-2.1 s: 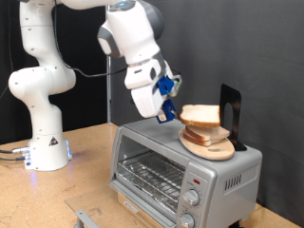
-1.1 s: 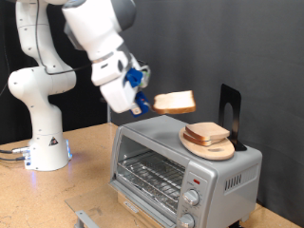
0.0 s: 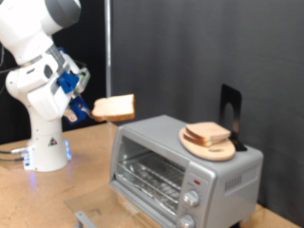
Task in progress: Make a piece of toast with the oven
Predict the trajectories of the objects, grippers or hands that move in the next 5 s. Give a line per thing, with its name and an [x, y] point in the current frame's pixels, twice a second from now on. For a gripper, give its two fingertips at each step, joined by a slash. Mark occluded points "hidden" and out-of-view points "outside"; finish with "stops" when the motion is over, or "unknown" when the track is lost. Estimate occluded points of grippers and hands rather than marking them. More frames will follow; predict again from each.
slice of white bread: [114, 108] [107, 128] [96, 164] [94, 173] [103, 176] [118, 176] [132, 175] [140, 172] [143, 168] [136, 170] [135, 170]
spatula with blue grip block: [82, 110] [74, 131] [65, 161] [62, 170] [71, 172] [87, 171] [102, 169] [112, 166] [117, 163] [108, 164] [102, 164]
gripper: [76, 116]/[80, 108] [69, 136]/[71, 130] [58, 168]/[61, 160] [54, 179]/[57, 171] [61, 179]/[64, 170] [84, 178]/[85, 170] [97, 177]/[98, 169] [111, 174]/[110, 167] [114, 168]/[114, 162] [102, 172]/[102, 166] [93, 174]/[94, 168]

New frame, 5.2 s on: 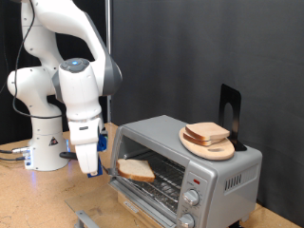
slice of white bread: [135, 170] [143, 160] [149, 158] [154, 160] [159, 163] [159, 169] [158, 170] [159, 171] stops
spatula with blue grip block: [99, 164] [103, 153] [108, 149] [114, 151] [118, 153] [112, 160] [105, 164] [103, 165] [103, 163] [91, 160] [84, 153]
gripper: [94, 171]/[95, 164] [101, 155]/[102, 149] [104, 156]/[105, 149] [112, 156]/[113, 149] [116, 158]/[116, 151] [106, 166]/[107, 159] [97, 172]/[98, 165] [99, 171]/[100, 164] [100, 168]/[101, 161] [87, 167]/[88, 160] [76, 161]/[78, 153]

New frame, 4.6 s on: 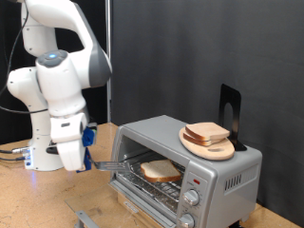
spatula with blue grip block: [87, 159] [84, 152] [88, 123] [114, 107] [139, 97] [158, 93] [166, 104] [164, 118] stops
gripper: [83, 165]/[84, 158] [79, 158]/[80, 150] [84, 129]/[85, 121] [109, 115]/[108, 107] [136, 101]/[134, 96] [158, 93]/[155, 89] [163, 108]/[160, 104] [162, 121]/[160, 115] [163, 124]/[158, 113] [158, 120]/[154, 108] [153, 113]/[149, 101]

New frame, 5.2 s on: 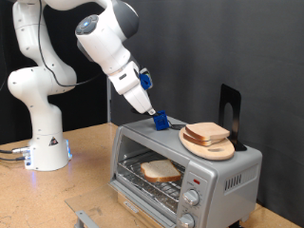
gripper: [152, 111]/[148, 98] [158, 88]/[150, 79] [147, 80]/[139, 71] [126, 88]/[122, 69] [121, 91]/[122, 68] [113, 104]/[116, 80] [91, 110]/[94, 83] [88, 114]/[91, 87] [63, 137]/[72, 110] [46, 173]/[58, 147] [37, 183]/[52, 159]

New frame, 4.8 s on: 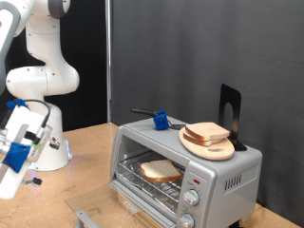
glass toaster oven door: [116, 213] [116, 213] [116, 213] [116, 213] [116, 213] [117, 210] [120, 201] [123, 193] [126, 187] [131, 183] [139, 178]
gripper: [43, 178]/[56, 152] [35, 196]/[51, 173] [39, 206]/[53, 182] [52, 211]/[66, 189] [69, 209]/[82, 188] [79, 200]/[90, 178] [80, 178]/[87, 155] [85, 162]/[92, 138] [94, 159]/[101, 134] [101, 152]/[107, 128] [112, 144]/[117, 121]

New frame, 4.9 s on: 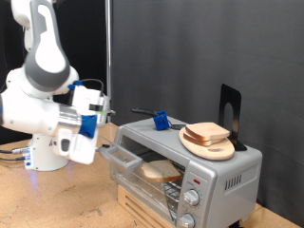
glass toaster oven door: [136, 179] [148, 175] stops
gripper: [109, 143]/[113, 120] [123, 145]/[128, 123] [105, 140]/[110, 118] [100, 138]/[104, 115] [99, 151]/[104, 126] [101, 159]/[107, 133] [115, 173]/[118, 146] [123, 196]/[128, 168] [113, 176]/[113, 148] [111, 192]/[110, 162] [125, 181]/[124, 153]

